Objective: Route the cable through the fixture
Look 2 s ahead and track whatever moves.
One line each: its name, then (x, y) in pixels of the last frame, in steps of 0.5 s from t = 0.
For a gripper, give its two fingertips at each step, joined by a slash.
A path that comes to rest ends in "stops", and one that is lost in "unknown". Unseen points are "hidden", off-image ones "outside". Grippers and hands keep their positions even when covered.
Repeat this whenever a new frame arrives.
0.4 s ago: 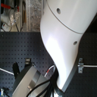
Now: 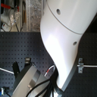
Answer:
white cable: (48, 71) (48, 69) (48, 65) (48, 64) (48, 64)
robot gripper: (37, 79)/(36, 81) (35, 72)/(34, 74) (32, 66)/(32, 68) (30, 61)/(29, 63) (28, 60)/(28, 62)

